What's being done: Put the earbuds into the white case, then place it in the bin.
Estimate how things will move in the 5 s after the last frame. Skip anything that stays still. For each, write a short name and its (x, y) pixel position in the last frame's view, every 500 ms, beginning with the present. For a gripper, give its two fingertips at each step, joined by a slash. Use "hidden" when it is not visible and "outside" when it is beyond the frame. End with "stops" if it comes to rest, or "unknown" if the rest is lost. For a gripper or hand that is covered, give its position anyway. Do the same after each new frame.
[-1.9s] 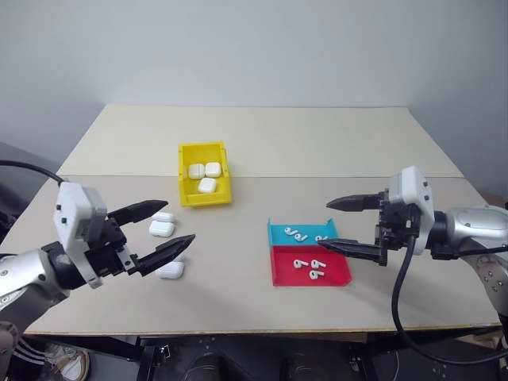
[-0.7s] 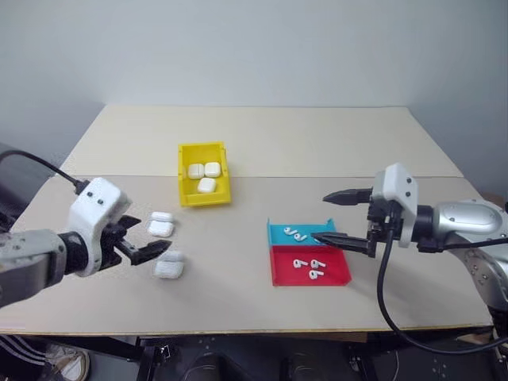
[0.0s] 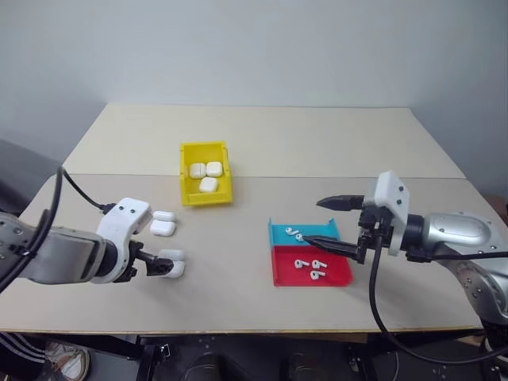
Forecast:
white earbud charging case: (169, 265) (169, 265) (169, 265) (172, 264) (168, 242) (163, 220) (198, 173) (224, 182) (239, 196) (245, 207) (250, 210)
left gripper: (144, 245)/(173, 266) (163, 245)/(187, 264) (167, 247)/(189, 266) (173, 256)/(187, 270) (167, 236)/(183, 250) (161, 217)/(179, 229) (198, 170)/(217, 185) (236, 171)/(241, 204) (253, 183)/(255, 221) (259, 193)/(262, 231) (263, 197)/(267, 235)
right gripper: (316, 204)/(302, 237) (317, 203)/(302, 237) (314, 203)/(299, 236) (314, 203)/(298, 236) (313, 205)/(297, 237) (312, 207)/(296, 239) (311, 197)/(295, 231) (310, 204)/(300, 241) (310, 228)/(310, 258) (306, 247)/(307, 275) (301, 253)/(303, 279)

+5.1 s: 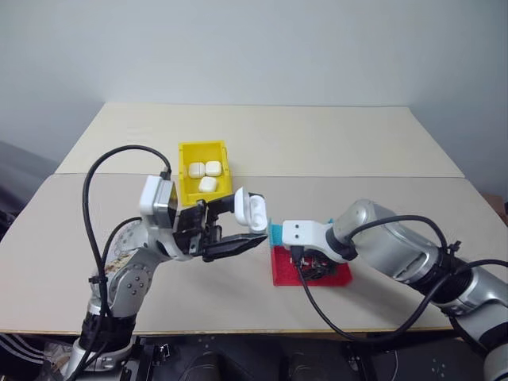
white earbud charging case: (251, 210) (253, 211) (253, 211) (252, 204) (258, 187) (268, 188) (267, 191) (267, 190) (266, 188) (240, 178) (238, 184)
white earbud: (300, 264) (300, 264) (296, 258) (291, 217) (299, 154) (273, 167) (273, 173) (272, 177) (271, 181) (245, 169) (242, 175)
left gripper: (264, 197)/(268, 236) (265, 197)/(270, 236) (265, 197)/(270, 235) (264, 191)/(269, 229) (271, 176)/(274, 211) (276, 179)/(282, 210) (275, 181)/(281, 213) (275, 180)/(281, 212) (275, 179)/(280, 211) (247, 166)/(257, 199) (246, 172)/(256, 206)
right gripper: (300, 254)/(302, 279) (298, 256)/(302, 278) (295, 255)/(297, 262) (291, 211)/(290, 218) (297, 147)/(294, 153) (271, 160)/(268, 168) (273, 164)/(267, 175) (278, 156)/(267, 179) (283, 148)/(267, 183) (300, 156)/(291, 193) (298, 175)/(301, 228)

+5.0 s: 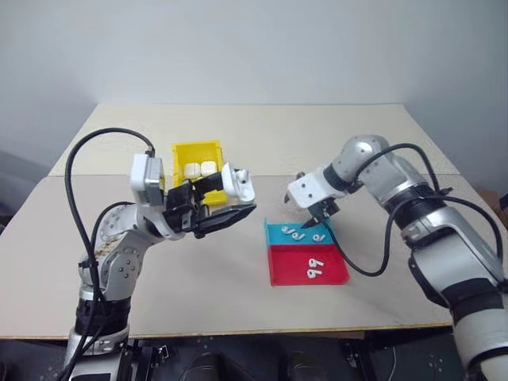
white earbud charging case: (238, 184) (237, 185) (235, 187) (234, 188) (235, 189) (241, 185) (253, 181) (261, 182) (268, 183) (271, 184) (280, 199)
white earbud: (242, 175) (240, 177) (238, 178) (238, 180) (238, 181) (245, 177) (257, 173) (265, 174) (273, 174) (275, 176) (284, 192)
white earbud: (300, 237) (300, 237) (299, 237) (297, 237) (297, 236) (303, 220) (304, 195) (292, 190) (279, 186) (277, 189) (287, 204)
left gripper: (246, 172)/(256, 206) (244, 174)/(255, 208) (242, 175)/(254, 209) (241, 176)/(254, 210) (241, 176)/(254, 211) (248, 173)/(260, 207) (259, 170)/(270, 202) (267, 172)/(277, 203) (274, 173)/(284, 204) (276, 174)/(286, 205) (285, 189)/(293, 219)
right gripper: (298, 175)/(301, 228) (294, 214)/(300, 237) (293, 226)/(300, 240) (293, 230)/(299, 240) (294, 232)/(298, 240) (301, 216)/(302, 225) (302, 190)/(300, 201) (290, 184)/(288, 195) (278, 177)/(275, 190) (286, 183)/(284, 202) (289, 170)/(288, 176)

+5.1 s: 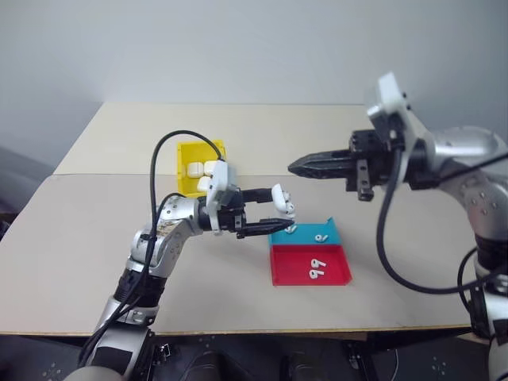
white earbud charging case: (283, 202) (286, 206) (231, 137) (208, 153) (213, 177) stops
left gripper: (287, 193)/(294, 222) (288, 190)/(297, 217) (217, 132)/(247, 141) (188, 142)/(221, 142) (153, 138)/(197, 138) (85, 132)/(139, 134) (101, 167)/(154, 176) (155, 206)/(195, 228) (180, 218)/(212, 248) (182, 218)/(212, 250) (179, 222)/(207, 255)
right gripper: (289, 166)/(288, 169) (277, 189)/(278, 194) (303, 145)/(302, 148) (306, 163)/(305, 166) (306, 174)/(305, 177) (304, 186)/(303, 188) (323, 199)/(323, 201) (331, 220)/(331, 222) (327, 228)/(326, 231) (325, 225)/(324, 237) (326, 221)/(323, 249)

